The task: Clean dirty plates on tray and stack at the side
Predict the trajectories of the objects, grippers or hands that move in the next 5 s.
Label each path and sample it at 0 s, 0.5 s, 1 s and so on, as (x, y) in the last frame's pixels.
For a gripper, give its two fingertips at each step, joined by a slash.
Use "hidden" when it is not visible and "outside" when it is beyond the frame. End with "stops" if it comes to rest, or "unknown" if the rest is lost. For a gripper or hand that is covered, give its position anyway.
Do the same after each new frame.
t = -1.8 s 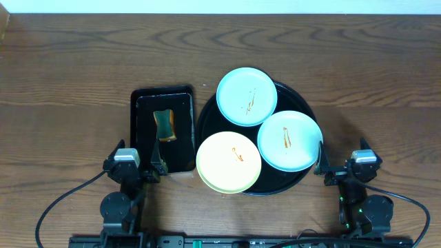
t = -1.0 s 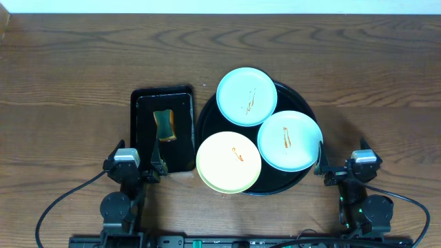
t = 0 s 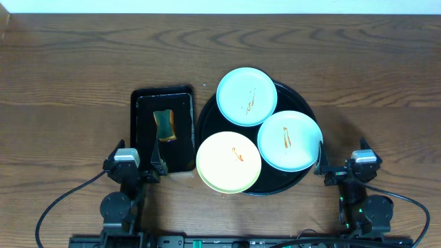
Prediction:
robot's left gripper: (125, 141)/(158, 141) (125, 141)/(158, 141) (128, 146)/(160, 145) (127, 138)/(159, 135) (136, 139)/(167, 137) (134, 117)/(165, 113) (146, 119)/(170, 116) (163, 127)/(168, 127) stops
robot's right gripper: (321, 142)/(360, 139) (321, 142)/(359, 139) (324, 142)/(360, 143) (322, 131)/(359, 135) (310, 125)/(343, 128) (309, 125)/(343, 128) (309, 125)/(343, 128) (309, 125)/(343, 128) (315, 131)/(345, 135) (317, 140)/(331, 142) (320, 143)/(322, 143)

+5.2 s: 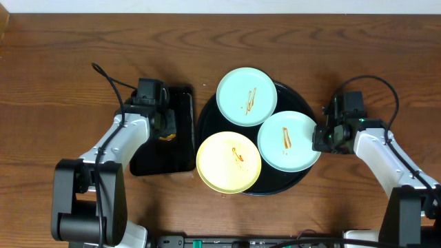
green and orange sponge: (165, 125) (163, 115) (156, 90) (156, 91) (172, 119) (194, 117) (253, 124) (286, 129) (280, 130) (275, 131) (281, 133)
robot's left gripper: (164, 126)/(166, 126) (162, 118)/(164, 118) (155, 94)/(156, 94) (152, 92)/(154, 91) (170, 126)/(171, 126) (192, 114)/(194, 114) (266, 124)/(268, 125) (297, 134)/(298, 134) (285, 149)/(287, 149) (278, 125)/(280, 125) (295, 131)/(297, 131)

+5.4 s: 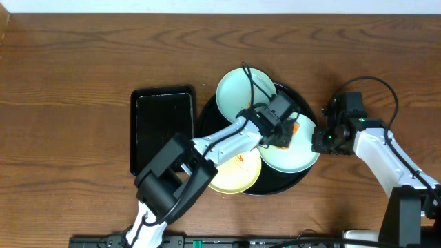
green and orange sponge: (286, 134) (252, 124) (218, 114) (183, 106) (170, 118) (171, 129) (168, 130) (172, 130) stops
light blue plate: (289, 142) (289, 142) (289, 142) (288, 142) (287, 140) (288, 139) (291, 135) (300, 129) (307, 120) (304, 112) (302, 109)
robot's left gripper: (283, 136)/(284, 137) (265, 137)/(266, 137) (232, 113)/(234, 113) (172, 104)/(174, 103) (165, 121)/(167, 121) (172, 132)/(173, 132) (166, 132)/(167, 131) (165, 133)/(175, 129) (153, 126)/(172, 120) stops
robot's right gripper: (320, 144)/(320, 144) (320, 144)/(320, 144) (318, 141)/(324, 142) (317, 138)/(321, 139) (318, 140)/(318, 140) (319, 138)/(319, 138) (324, 134)/(324, 134) (333, 128)/(333, 128) (343, 114)/(343, 114) (329, 104)/(329, 104) (323, 99)/(323, 99)

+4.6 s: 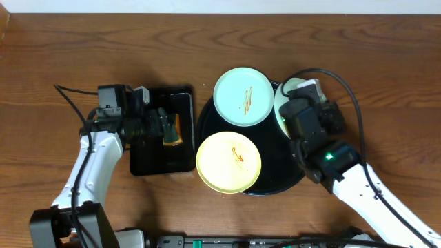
light blue plate: (303, 111) (301, 109) (319, 105) (366, 106) (376, 117) (373, 119) stops
robot's right gripper: (326, 102)/(326, 102) (324, 99)/(324, 99) (345, 100)/(345, 100) (403, 121)/(403, 121) (405, 130)/(411, 135) (356, 97)/(370, 105) (280, 125)/(298, 124) (258, 164)/(271, 162) (256, 174)/(267, 175) (247, 183)/(259, 186) (222, 185)/(234, 193)

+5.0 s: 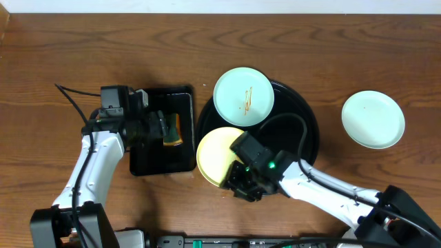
green and orange sponge: (172, 130) (172, 130) (172, 130) (169, 130) (163, 132) (159, 133) (159, 133) (159, 133) (170, 132) (181, 129) (186, 127)
yellow plate: (229, 158) (229, 157) (229, 159) (226, 161) (220, 162) (232, 155) (271, 151) (282, 151) stops
black rectangular tray: (163, 130) (163, 130) (163, 130) (159, 130) (153, 131) (150, 131) (150, 131) (150, 131) (150, 131) (160, 129) (165, 128)
robot's left gripper: (147, 130)/(168, 124) (147, 132)/(169, 125) (147, 132)/(169, 125) (147, 132)/(169, 125) (147, 132)/(169, 125) (146, 132)/(167, 126) (147, 136)/(169, 131) (147, 140)/(167, 136) (169, 136)/(177, 135) (182, 131)/(190, 130) (176, 130)/(194, 125)
robot's right gripper: (222, 185)/(234, 193) (218, 185)/(229, 193) (220, 184)/(231, 194) (230, 189)/(232, 192) (234, 190)/(234, 190) (264, 163)/(264, 163) (307, 156)/(307, 156) (314, 154)/(314, 154) stops

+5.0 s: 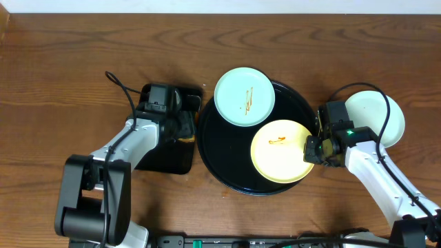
green and orange sponge: (186, 127) (186, 126) hidden hidden (181, 109) (170, 95) (166, 91) (165, 90) (177, 113) (205, 126) (242, 128)
robot's left gripper: (176, 130)/(194, 125) (172, 126)/(191, 123) (179, 125)/(190, 125) (181, 126)/(182, 126) (177, 111)/(178, 111) (167, 98)/(168, 98) (162, 94)/(163, 94) (162, 93)/(163, 93) (169, 112)/(170, 111) (180, 127)/(182, 127) (222, 115)/(223, 115)

